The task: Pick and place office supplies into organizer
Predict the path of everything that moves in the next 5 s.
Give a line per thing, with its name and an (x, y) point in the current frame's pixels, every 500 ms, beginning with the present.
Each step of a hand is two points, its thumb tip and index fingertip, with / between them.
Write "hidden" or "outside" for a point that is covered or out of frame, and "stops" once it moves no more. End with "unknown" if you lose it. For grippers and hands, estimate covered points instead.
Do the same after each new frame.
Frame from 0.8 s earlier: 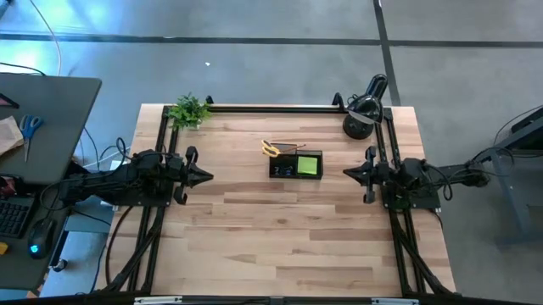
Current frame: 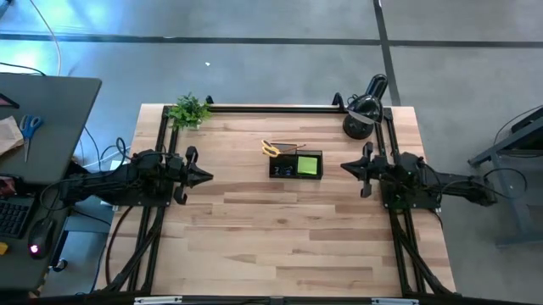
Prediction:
human hand: outside outside outside outside outside outside outside (4, 257)/(24, 236) (9, 253)/(27, 232) (13, 248)/(31, 227) (14, 246)/(32, 226)

